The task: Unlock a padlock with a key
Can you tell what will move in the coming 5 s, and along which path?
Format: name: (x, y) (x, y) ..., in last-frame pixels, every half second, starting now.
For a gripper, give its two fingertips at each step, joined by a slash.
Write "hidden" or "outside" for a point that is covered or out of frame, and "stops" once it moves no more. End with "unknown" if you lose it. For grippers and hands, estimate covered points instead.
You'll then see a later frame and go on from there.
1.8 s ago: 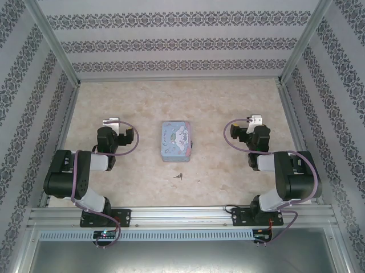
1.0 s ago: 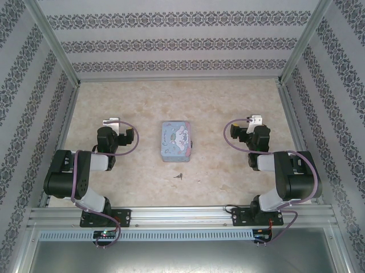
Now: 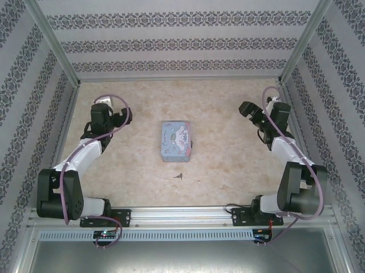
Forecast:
light blue cartoon tin box: (176, 141) (176, 141) (178, 141) (182, 137) (182, 133) (181, 133) (179, 134) (177, 137) stops
small padlock: (192, 144) (192, 144) (192, 144) hidden (186, 147) (186, 147) (182, 149) (179, 152) stops
robot's left gripper: (109, 113)/(128, 109) (141, 127)/(159, 123) (159, 132)/(176, 127) (178, 113)/(195, 109) (138, 105)/(154, 95) (137, 136)/(152, 127) (154, 137)/(169, 128) (157, 134)/(172, 125) (160, 135)/(175, 127) stops
robot's right gripper: (242, 104)/(255, 113) (209, 135)/(220, 141) (191, 157)/(205, 160) (176, 155)/(190, 157) (161, 140)/(174, 143) (196, 109)/(208, 116) (185, 122)/(197, 129) (184, 138)/(196, 143) (186, 139)/(199, 145) (189, 129)/(202, 136) (183, 133)/(196, 139)

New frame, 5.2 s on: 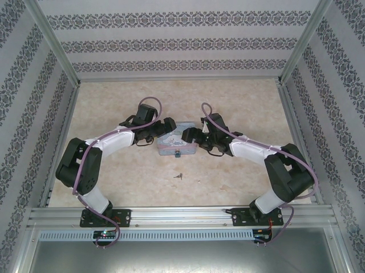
small keys on a ring: (179, 176) (179, 176) (179, 176) hidden hidden hidden hidden hidden hidden hidden (184, 140)
robot's left gripper: (160, 134)/(175, 126) (161, 136)/(177, 129) (152, 133)/(167, 124) (141, 142)/(155, 132) (132, 138)/(145, 126) (129, 137)/(141, 125) (129, 137)/(140, 125) (129, 138)/(141, 126) (142, 140)/(151, 128) (172, 137)/(178, 132) (181, 127)/(183, 124)
robot's right gripper: (182, 136)/(195, 141) (194, 127)/(208, 135) (192, 143)/(204, 145) (183, 179)/(192, 171) (177, 180)/(183, 170) (176, 181)/(181, 173) (178, 178)/(179, 175) (177, 175)/(177, 175) (182, 162)/(182, 162) (183, 148)/(183, 148) (185, 138)/(185, 138)

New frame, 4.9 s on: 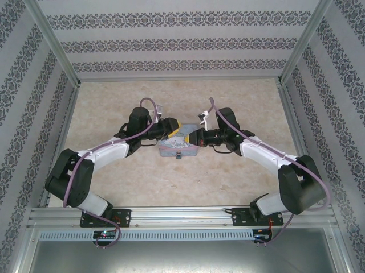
small keys on a ring: (185, 141) (183, 138) (185, 135) (185, 135) (185, 135) (184, 132) (183, 124) (181, 118) stops
robot's left gripper: (180, 128)/(183, 125) (185, 125)/(187, 122) (188, 125)/(189, 123) (189, 125)/(189, 123) (190, 126)/(190, 126) (189, 126)/(189, 126) (186, 117)/(186, 117) (180, 110)/(180, 110) stops
robot's right gripper: (185, 139)/(185, 139) (185, 135)/(185, 135) (187, 133)/(187, 133) (187, 133)/(187, 133) (187, 132)/(187, 132) (188, 127)/(194, 131) (198, 115)/(206, 122) (199, 112)/(206, 121) (185, 109)/(187, 113) (180, 111)/(181, 113) (178, 113)/(178, 113)

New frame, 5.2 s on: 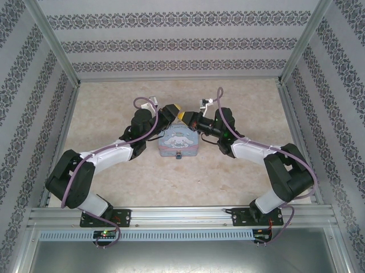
light blue cartoon tin box: (179, 140) (179, 140) (179, 140) (179, 140) (179, 140) (179, 140) (179, 140) (178, 138) (177, 135) stops
small keys on a ring: (180, 119) (188, 125) (189, 131) (191, 136) (192, 134) (190, 129) (190, 130) (189, 129) stops
robot's left gripper: (178, 110)/(180, 107) (170, 112)/(177, 104) (175, 120)/(181, 113) (174, 128)/(180, 124) (167, 159)/(173, 158) (176, 161)/(181, 161) (173, 158)/(179, 159) (175, 156)/(182, 157) (178, 152)/(186, 153) (173, 149)/(182, 150) (179, 149)/(188, 150)
robot's right gripper: (179, 114)/(179, 115) (188, 121)/(188, 121) (188, 126)/(188, 126) (191, 132)/(191, 132) (192, 130)/(192, 130) (190, 124)/(190, 124) (189, 126)/(189, 126) (187, 125)/(187, 125) stops

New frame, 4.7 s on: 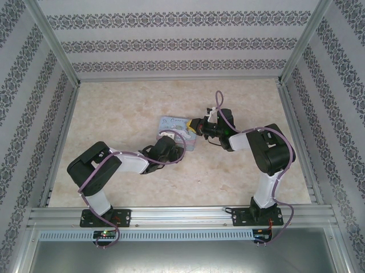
small keys on a ring: (188, 128) (188, 127) (188, 127) (188, 127) (188, 127) (188, 127) (189, 128) (191, 130) (198, 147) (201, 158) (197, 157)
robot's left gripper: (174, 149)/(183, 150) (181, 148)/(190, 148) (180, 147)/(187, 145) (180, 146)/(185, 144) (181, 145)/(184, 144) (181, 145)/(185, 144) (182, 144)/(185, 143) (186, 146)/(189, 146) stops
robot's right gripper: (187, 123)/(187, 123) (187, 122)/(187, 123) (187, 123)/(187, 123) (187, 123)/(187, 123) (187, 123)/(187, 123) (187, 123)/(187, 123) (186, 123)/(186, 123) (189, 120)/(189, 121) (199, 142)/(199, 143) (200, 154)/(200, 154) (198, 157)/(198, 157)

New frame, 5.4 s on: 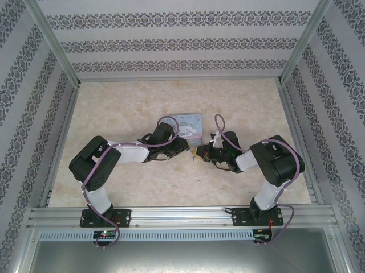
light blue cartoon tin box: (184, 130) (184, 129) (184, 129) (184, 129) (185, 129) (185, 129) (186, 128) (187, 128) (187, 126) (185, 124) (180, 121)
small padlock: (188, 148) (189, 148) (189, 148) (189, 148) (189, 148) (189, 148) (189, 147) (189, 147) (190, 144) (191, 141) (189, 138)
small keys on a ring: (193, 155) (192, 153) (192, 151) (191, 151) (191, 151) (191, 151) (191, 150) (192, 150) (196, 149) stops
robot's left gripper: (188, 147)/(190, 145) (189, 147)/(192, 145) (189, 147)/(192, 146) (189, 148)/(192, 145) (189, 148)/(193, 144) (189, 147)/(192, 144) (190, 145)/(193, 143) (191, 144)/(192, 143) (193, 143)/(194, 142) (191, 137)/(191, 136) (189, 135)/(189, 133)
robot's right gripper: (193, 151)/(193, 151) (193, 150)/(193, 151) (192, 148)/(192, 148) (191, 148)/(191, 148) (189, 149)/(189, 149) (189, 149)/(189, 149) (190, 148)/(190, 148) (193, 148)/(193, 148) (197, 146)/(197, 146) (199, 144)/(199, 144) (195, 144)/(195, 144)

